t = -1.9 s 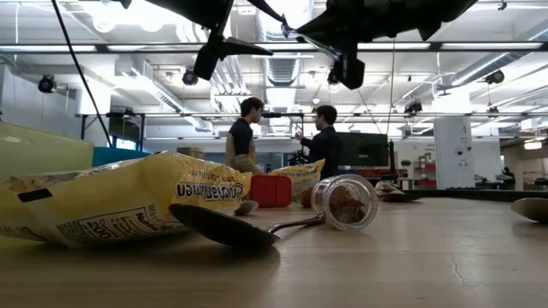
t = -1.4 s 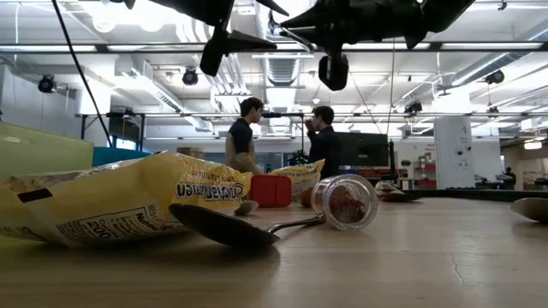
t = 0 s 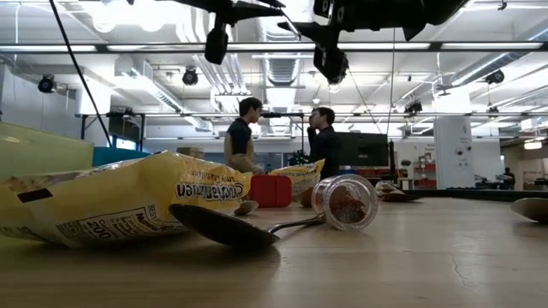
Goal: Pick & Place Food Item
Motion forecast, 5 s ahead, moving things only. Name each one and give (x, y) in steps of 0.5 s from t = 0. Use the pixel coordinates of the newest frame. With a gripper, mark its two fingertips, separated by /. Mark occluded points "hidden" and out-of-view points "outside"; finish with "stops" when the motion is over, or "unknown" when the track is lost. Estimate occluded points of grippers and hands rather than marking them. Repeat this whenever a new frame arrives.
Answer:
robot's left gripper: (284, 9)/(284, 7) (237, 1)/outside outside outside outside outside outside outside outside outside outside
robot's right gripper: outside/(279, 24) (295, 10)/(295, 41) (302, 19)/(303, 49) (302, 31)/(305, 59) (311, 50)/(319, 78) (349, 71)/(365, 97) (395, 76)/(406, 101) (402, 86)/(413, 108) (444, 104)/(462, 120) (536, 101)/outside outside

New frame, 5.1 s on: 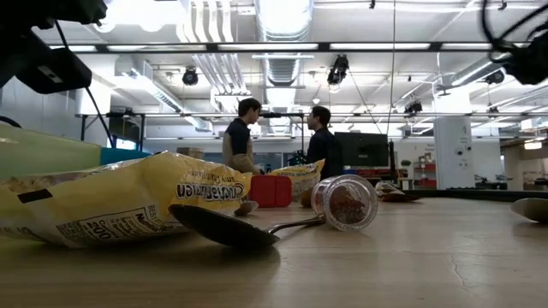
small clear spice jar: hidden hidden hidden hidden hidden hidden hidden hidden hidden (474, 142) (400, 77)
robot's left gripper: outside outside outside outside outside outside outside outside outside (80, 110)/(71, 103) (216, 30)/(221, 20)
robot's right gripper: outside outside outside outside outside outside outside outside outside (474, 145)/(501, 155) (386, 63)/(399, 83)

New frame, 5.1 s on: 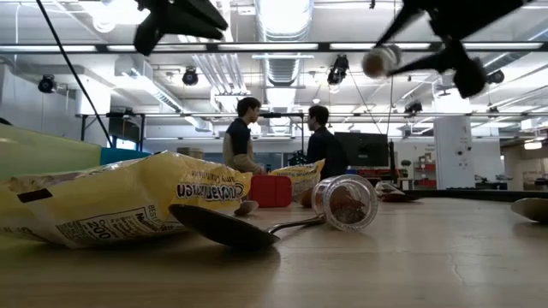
small clear spice jar: (381, 61) (338, 24) (299, 4) (280, 1) (274, 1) (272, 0) hidden hidden hidden hidden hidden
robot's left gripper: (224, 36)/(229, 28) (239, 34)/(252, 17) (251, 19)/(268, 1) (252, 8)/outside (252, 12)/outside (251, 13)/outside (251, 15)/(265, 2) (251, 17)/(264, 6) (251, 17)/(264, 5) (251, 17)/(264, 5) (237, 13)/(259, 2)
robot's right gripper: (376, 51)/(386, 72) (331, 9)/(337, 30) outside/(303, 14) outside/(285, 9) outside/(281, 6) outside/(281, 5) outside outside outside outside outside

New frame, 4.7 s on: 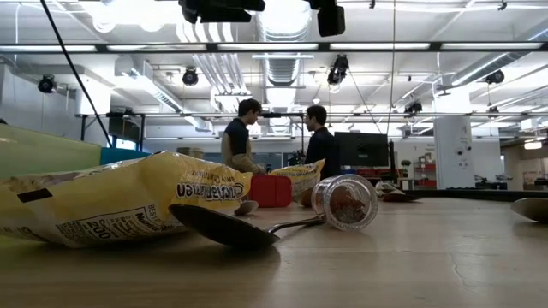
robot's left gripper: (251, 17)/(264, 6) (241, 4)/outside outside outside outside outside outside outside outside outside outside
robot's right gripper: outside outside/(282, 4) outside/(279, 9) outside/(274, 4) outside/(273, 1) outside outside stops

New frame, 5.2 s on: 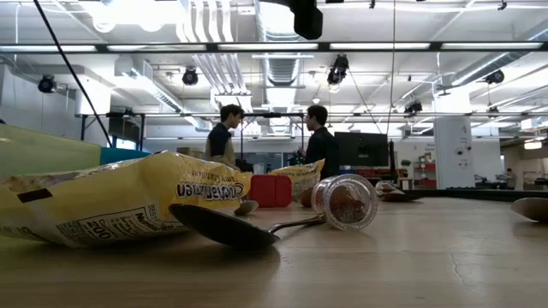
small clear spice jar: hidden hidden (211, 31) (191, 68) (176, 86) (170, 107) (165, 129) (176, 155) hidden hidden hidden
robot's left gripper: outside outside (202, 24)/(209, 17) (183, 61)/(192, 54) (170, 80)/(180, 73) (165, 100)/(175, 94) (160, 121)/(171, 115) (173, 148)/(185, 144) (167, 169)/(179, 164) (172, 182)/(184, 175) (170, 183)/(183, 176)
robot's right gripper: outside outside/(266, 4) outside/(266, 6) outside outside/(268, 8) outside/(338, 25) outside/(369, 19) outside/(376, 19) outside/(385, 3) stops

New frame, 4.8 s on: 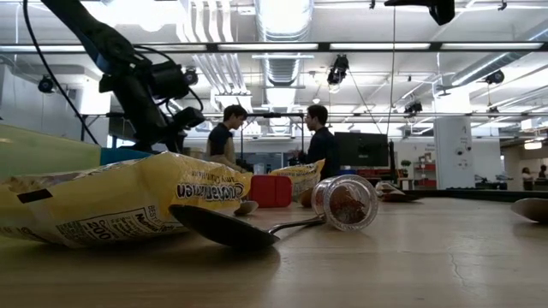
orange snack packet: (396, 192) (396, 192) (396, 192) (396, 192) (396, 192) (396, 192) (396, 192) (396, 192) (396, 192) (395, 192) (388, 175)
robot's left gripper: (171, 182)/(183, 176) (165, 185)/(184, 175) (158, 186)/(184, 172) (162, 168)/(187, 153) (171, 135)/(191, 115) (180, 105)/(196, 84) (180, 105)/(196, 85) stops
robot's right gripper: outside/(383, 4) outside/(384, 4) outside/(383, 4) outside/(384, 6) (393, 55)/(411, 69) (409, 112)/(413, 109) (404, 163)/(405, 153) (403, 192)/(404, 178) (398, 203)/(400, 188) (399, 201)/(400, 198) (398, 190)/(398, 190)

